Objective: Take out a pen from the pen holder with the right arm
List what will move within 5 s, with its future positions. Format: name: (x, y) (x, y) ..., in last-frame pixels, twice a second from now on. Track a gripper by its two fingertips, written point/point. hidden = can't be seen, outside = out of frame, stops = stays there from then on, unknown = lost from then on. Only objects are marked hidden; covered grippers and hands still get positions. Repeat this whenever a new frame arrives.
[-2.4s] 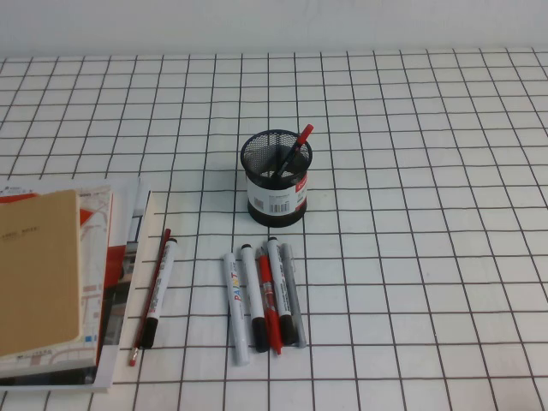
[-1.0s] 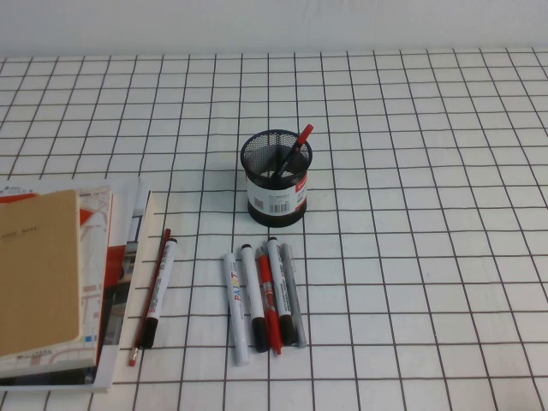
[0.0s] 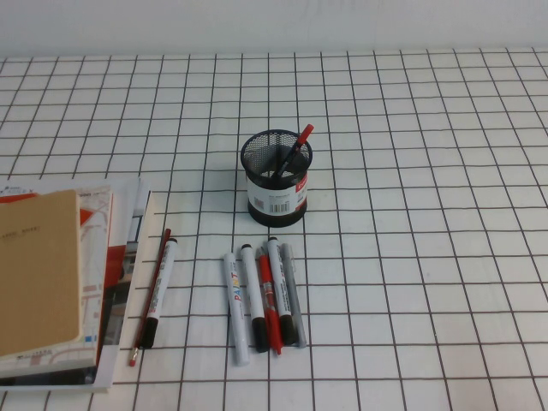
red and black pen: (286, 164) (286, 164) (286, 164) (286, 164) (286, 164) (286, 164) (287, 164) (287, 164) (294, 159) (297, 146) (314, 129)
black mesh pen holder: (277, 178) (277, 178) (277, 178) (277, 178) (277, 178) (277, 178) (277, 178) (277, 178) (290, 169) stops
black robot gripper: outside outside (468, 239)/(473, 223) (388, 209)/(399, 183) (307, 178)/(325, 142) (288, 168)/(306, 131) (285, 163)/(301, 126) (282, 158)/(296, 122) (289, 154)/(304, 116) (281, 131)/(300, 98) (297, 86)/(312, 61)

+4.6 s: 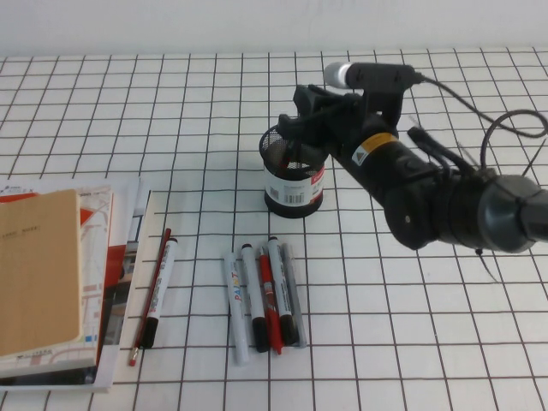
red and black pen: (298, 143) (318, 126) (270, 277) (248, 287) (225, 296) (212, 301) (203, 302) (195, 304) stops
black robot gripper: (280, 127)/(300, 94) (301, 75)/(315, 53) (223, 199)/(250, 214) (200, 210)/(229, 230) (178, 221)/(207, 247) (214, 241)/(234, 251) (288, 267)/(293, 248) (361, 293)/(352, 245) (462, 359)/(446, 296) (522, 399)/(503, 327) outside

